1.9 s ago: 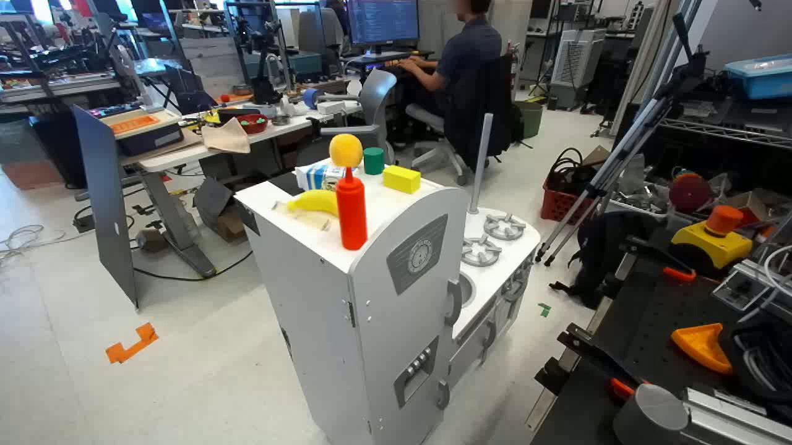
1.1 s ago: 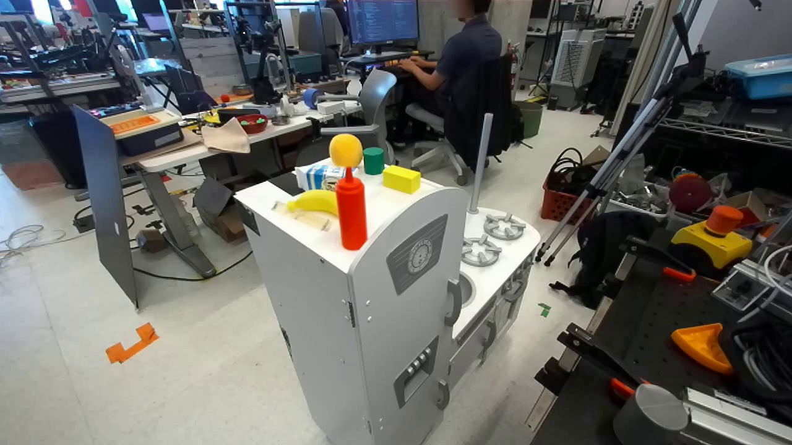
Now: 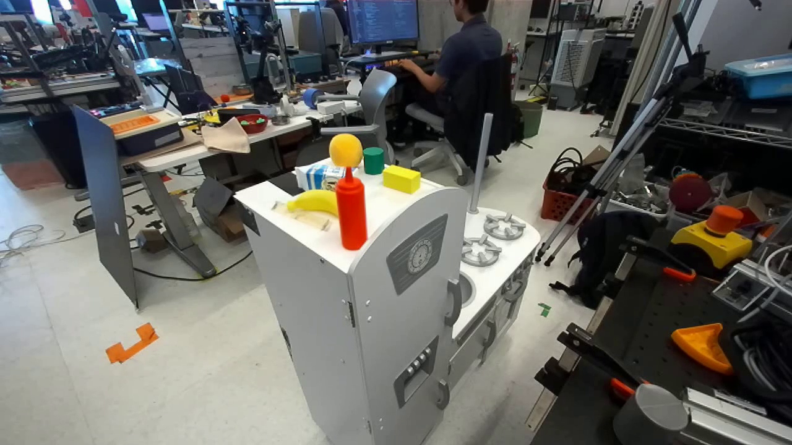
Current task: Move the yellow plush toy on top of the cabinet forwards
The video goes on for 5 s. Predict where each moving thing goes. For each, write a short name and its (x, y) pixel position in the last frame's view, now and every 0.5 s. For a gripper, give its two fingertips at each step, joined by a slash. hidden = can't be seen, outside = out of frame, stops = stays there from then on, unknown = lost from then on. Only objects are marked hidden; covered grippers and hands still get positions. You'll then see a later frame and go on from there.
gripper: outside (669, 55)/(672, 35) (531, 84)/(508, 69) (431, 95)/(397, 80) (388, 120)/(350, 104) (369, 139)/(329, 120) (373, 151)/(333, 135) (366, 151)/(325, 135) (364, 147)/(322, 135) (371, 146)/(330, 139) (373, 152)/(332, 148)

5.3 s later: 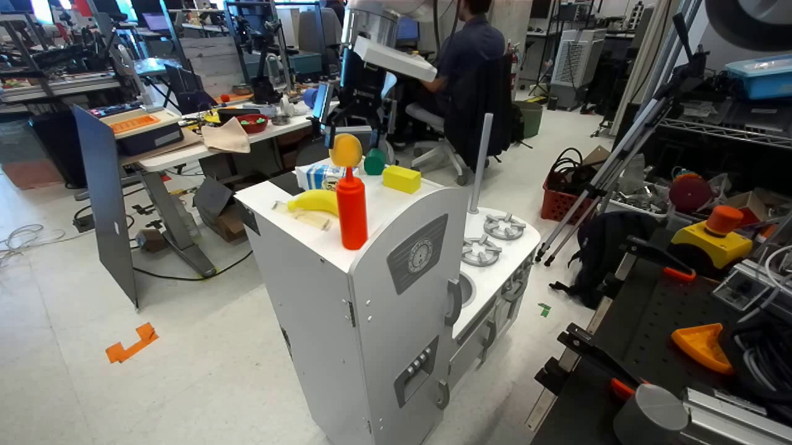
yellow plush ball: (345, 151) (347, 151) (349, 150) (343, 138) (333, 118) (364, 122) (427, 128) (431, 140) (414, 156) (396, 172) (397, 182)
gripper: (372, 153)/(332, 149) (375, 153)/(335, 150) (365, 159)/(346, 159) (351, 147)/(345, 147) (339, 118)/(332, 118) (375, 131)/(370, 130) (449, 132)/(445, 130) (464, 157)/(461, 156) (448, 172)/(445, 171) (409, 176)/(405, 177) (417, 182)/(406, 187)

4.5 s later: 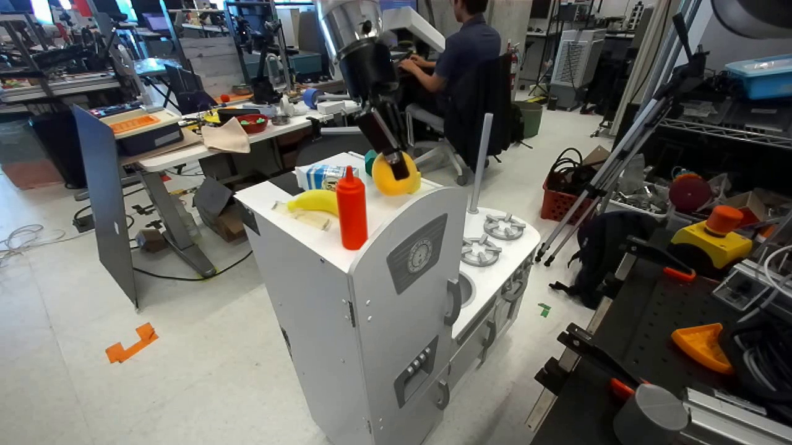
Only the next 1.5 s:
gripper: (408, 177)/(405, 178) (418, 181)/(405, 187) (409, 160)/(387, 171) (386, 128)/(364, 138)

